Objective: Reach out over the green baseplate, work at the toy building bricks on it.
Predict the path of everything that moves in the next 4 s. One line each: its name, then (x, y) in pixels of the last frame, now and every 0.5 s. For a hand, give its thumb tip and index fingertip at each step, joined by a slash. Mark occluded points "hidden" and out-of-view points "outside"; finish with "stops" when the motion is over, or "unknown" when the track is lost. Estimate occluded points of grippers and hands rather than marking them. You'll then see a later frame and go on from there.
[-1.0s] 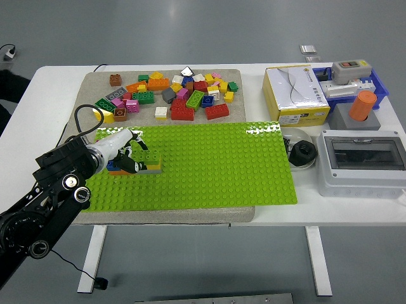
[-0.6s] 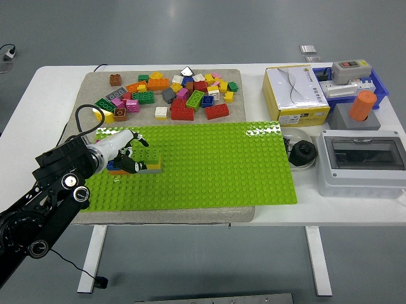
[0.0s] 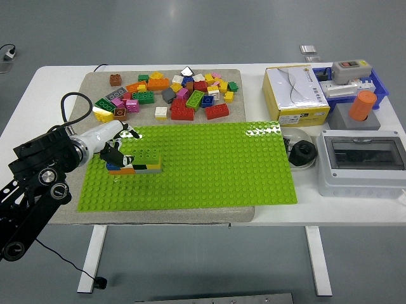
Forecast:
white and black robot hand: (133, 158)/(138, 137) (133, 166)/(141, 146) (134, 171)/(141, 153) (136, 174)/(143, 156) (138, 174)/(145, 158) (133, 159)/(140, 145) (128, 149)/(134, 135) (81, 126)/(85, 110) (72, 125)/(77, 109)

